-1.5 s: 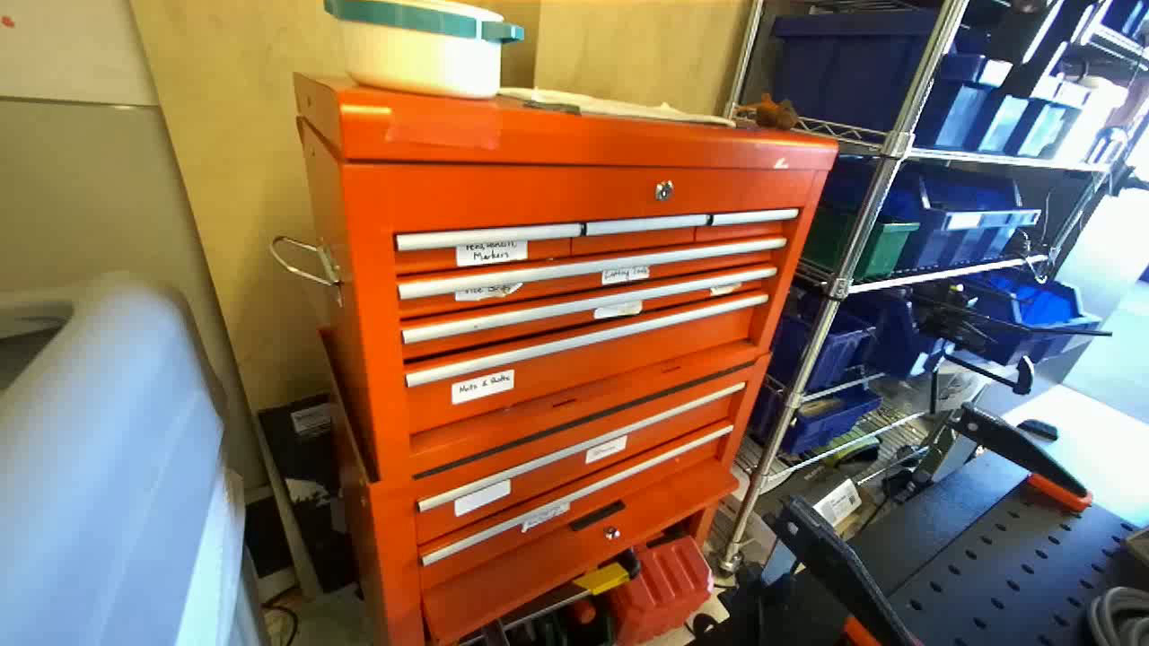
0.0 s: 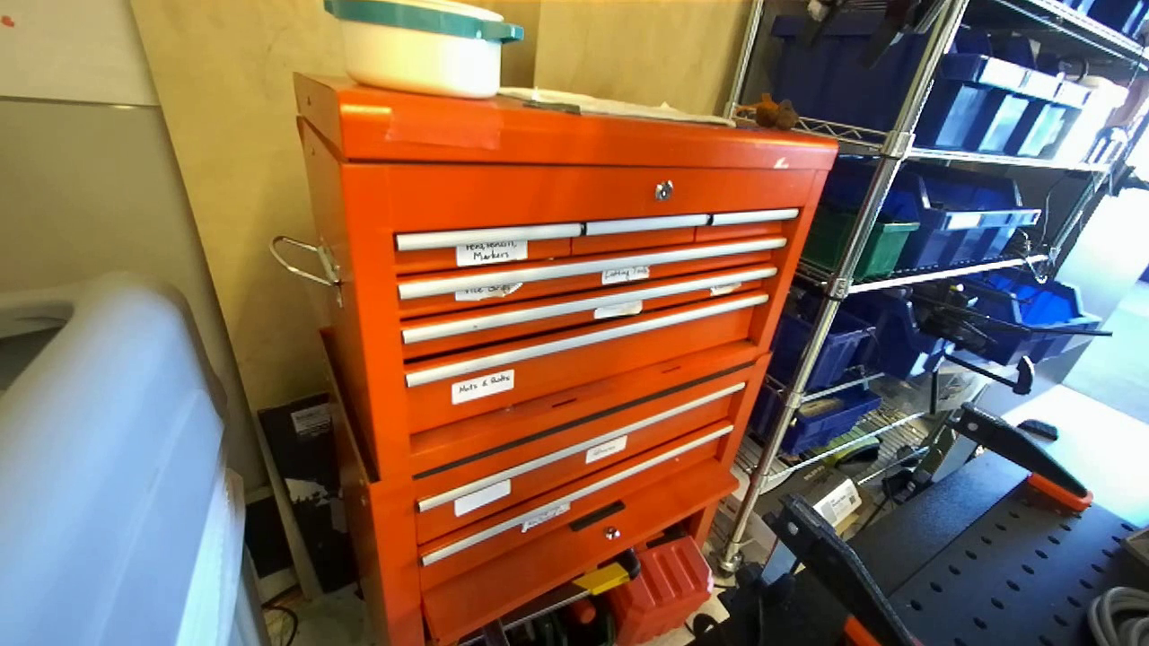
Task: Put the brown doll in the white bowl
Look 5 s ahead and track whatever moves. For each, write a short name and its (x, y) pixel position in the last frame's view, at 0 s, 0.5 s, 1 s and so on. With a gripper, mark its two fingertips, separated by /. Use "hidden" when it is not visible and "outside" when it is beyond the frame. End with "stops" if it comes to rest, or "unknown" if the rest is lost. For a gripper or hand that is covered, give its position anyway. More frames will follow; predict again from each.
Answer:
brown doll: (772, 113) (772, 113) (772, 113) (771, 112) (761, 99) (731, 46) hidden hidden hidden hidden hidden
robot gripper: (810, 45)/(864, 65) (791, 62)/(842, 82) (772, 79)/(819, 100) (754, 94)/(798, 115) (754, 85)/(785, 96) (728, 39)/(749, 42) outside outside outside outside outside

